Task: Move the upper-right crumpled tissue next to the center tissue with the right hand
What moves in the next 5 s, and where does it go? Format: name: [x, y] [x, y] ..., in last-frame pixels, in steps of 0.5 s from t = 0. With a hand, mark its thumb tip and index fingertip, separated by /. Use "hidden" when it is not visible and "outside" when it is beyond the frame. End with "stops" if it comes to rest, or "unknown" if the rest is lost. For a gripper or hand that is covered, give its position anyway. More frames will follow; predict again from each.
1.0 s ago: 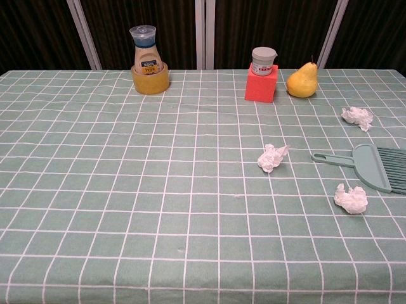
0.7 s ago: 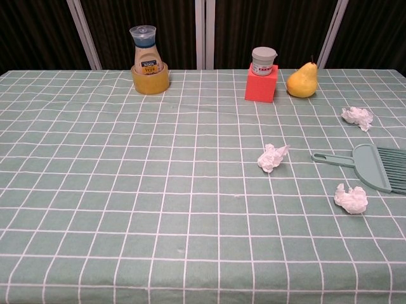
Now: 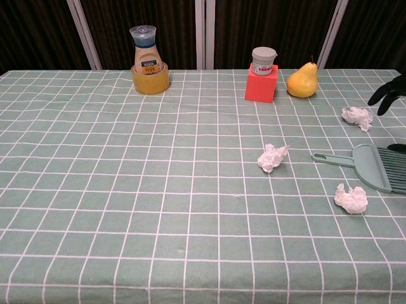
green hand brush: [372, 167] [372, 167] [372, 167] [372, 167] [373, 168] [387, 143] [379, 109] [344, 116] [304, 124] [311, 135] [373, 151]
crumpled white tissue: [358, 118] [358, 118] hidden hidden [358, 118] [358, 118] [355, 119] [347, 123] [307, 141] [279, 157] [272, 159]
crumpled white tissue: [272, 158] [272, 158] [272, 158] [272, 158] [272, 158] [272, 158] [272, 158] [272, 158] [269, 159] [259, 164] [246, 170]
right robot hand: [388, 148]/[379, 114] [343, 166]/[341, 145] [339, 171]/[338, 153] [339, 169]/[340, 154] [337, 168]/[341, 158] [358, 141]/[362, 130] [357, 103]/[360, 95] [320, 102]/[321, 95] [285, 102]/[282, 94] [296, 108]/[291, 99] [361, 125]/[357, 114]

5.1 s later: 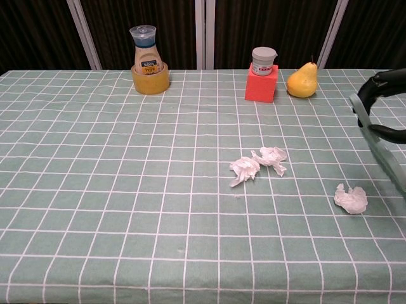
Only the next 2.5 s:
green hand brush: [382, 153] [353, 170] [284, 148] [280, 133] [359, 118] [370, 151]
crumpled white tissue: [271, 159] [271, 159] [258, 154] [235, 146] stops
crumpled white tissue: [244, 170] [244, 170] [239, 171] [228, 174] stops
crumpled white tissue: [351, 199] [333, 190] [281, 170] [251, 165] stops
right robot hand: [369, 127]/[365, 116] [331, 143]/[333, 134] [264, 124]/[268, 117] [259, 110]/[263, 103] [335, 100]/[335, 89] [353, 130]/[338, 114]

